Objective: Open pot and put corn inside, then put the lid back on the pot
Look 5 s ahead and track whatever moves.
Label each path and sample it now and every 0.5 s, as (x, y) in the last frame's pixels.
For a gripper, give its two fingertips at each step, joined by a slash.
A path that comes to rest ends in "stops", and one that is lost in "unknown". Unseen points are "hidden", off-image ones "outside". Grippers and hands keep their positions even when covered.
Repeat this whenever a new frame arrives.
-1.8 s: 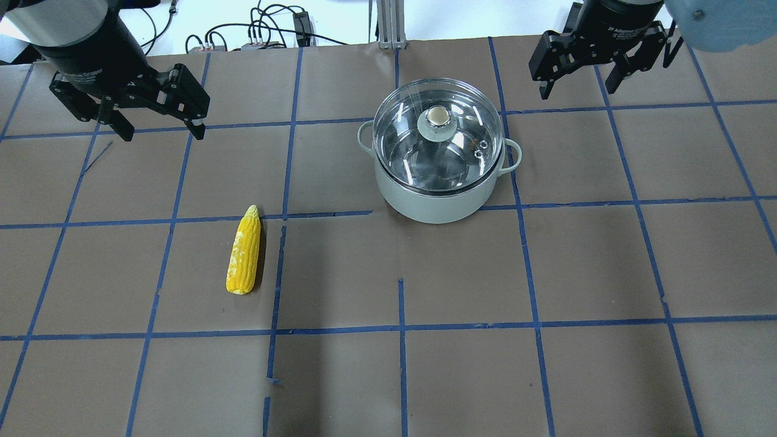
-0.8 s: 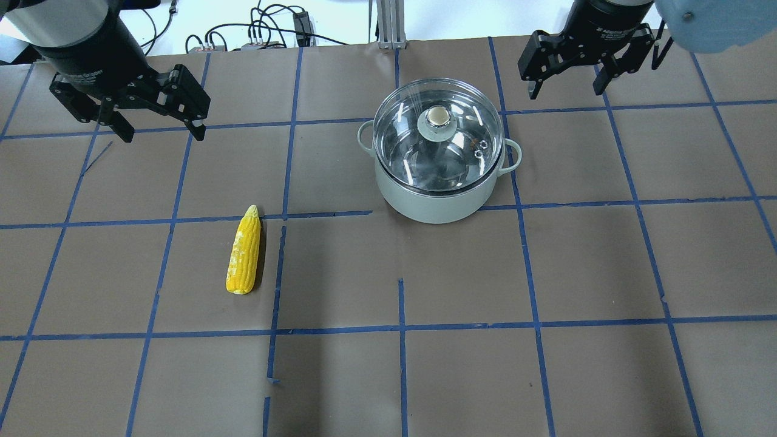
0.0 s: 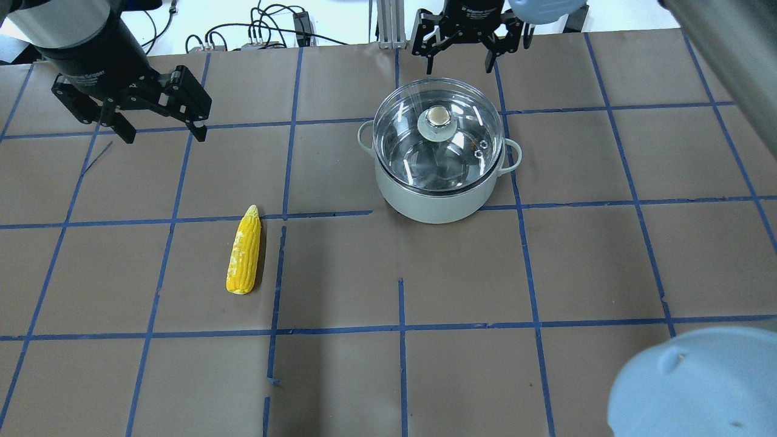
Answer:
glass pot lid: (438, 135) (438, 135) (438, 135) (438, 135) (438, 135) (438, 135) (438, 135) (441, 135) (449, 127) (493, 100) (548, 96)
robot's left gripper: (133, 134)/(200, 132) (133, 134)/(200, 132) (133, 134)/(200, 132) (133, 134)/(200, 132) (133, 134)/(200, 132) (133, 134)/(200, 132) (133, 134)/(200, 132) (133, 134)/(200, 132) (133, 134)/(200, 132) (137, 141)/(203, 140) (164, 191)/(221, 190)
robot's right gripper: (431, 71)/(484, 71) (411, 87)/(460, 87) (416, 97)/(464, 96) (417, 104)/(465, 104) (415, 108)/(463, 108) (415, 111)/(463, 111) (417, 114)/(461, 114) (428, 123)/(453, 123) (436, 113)/(462, 113) (469, 80)/(498, 80) (548, 59)/(581, 60)

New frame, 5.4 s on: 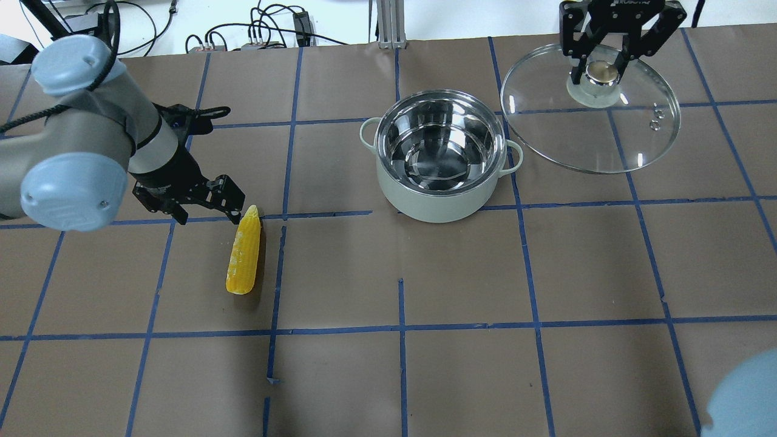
glass pot lid: (590, 108) (603, 140) (606, 148) (608, 153) (605, 154) (605, 154) (605, 154) (605, 154) (605, 154) (605, 154) (597, 153)
yellow corn cob: (244, 251) (244, 251) (244, 251) (244, 251) (243, 235) (273, 182) (339, 141) (402, 131) (424, 137) (428, 146) (428, 155)
robot's left gripper: (184, 217)/(233, 216) (207, 246)/(251, 244) (222, 248)/(263, 248) (232, 248)/(260, 249) (239, 236)/(252, 236) (269, 183)/(282, 182) (338, 132)/(352, 131) (401, 117)/(414, 116) (415, 126)/(428, 126) (409, 131)/(442, 129) (372, 113)/(421, 109)
robot's right gripper: (575, 83)/(609, 84) (588, 115)/(622, 116) (588, 122)/(622, 122) (592, 131)/(625, 130) stops

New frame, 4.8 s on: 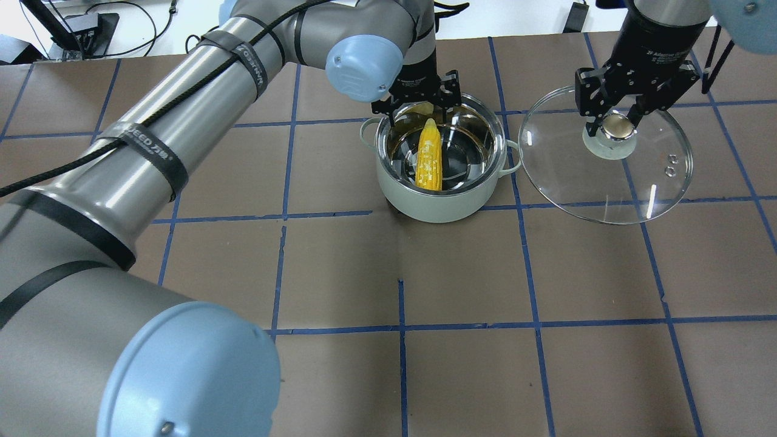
glass pot lid: (605, 154) (581, 152) (526, 142) (473, 130) (448, 126) (445, 131) stops
robot's left gripper: (390, 119)/(437, 115) (323, 100)/(373, 95) (215, 124)/(271, 119) (152, 133)/(217, 134) (156, 120)/(219, 119) (150, 126)/(215, 125) stops
robot's right gripper: (590, 133)/(623, 131) (577, 129)/(610, 127) (510, 124)/(541, 120) (454, 109)/(481, 104) (431, 111)/(456, 106) (430, 116)/(455, 111) (430, 119)/(455, 113) (430, 122)/(454, 117) (422, 118)/(464, 108) (436, 92)/(484, 82) (514, 68)/(571, 62)

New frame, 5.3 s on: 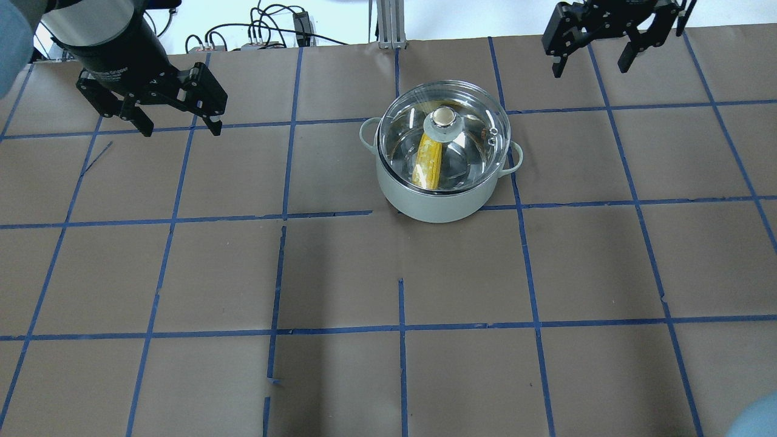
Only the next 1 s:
robot's right gripper: (555, 75)/(615, 71) (569, 105)/(630, 103) (563, 118)/(624, 117)

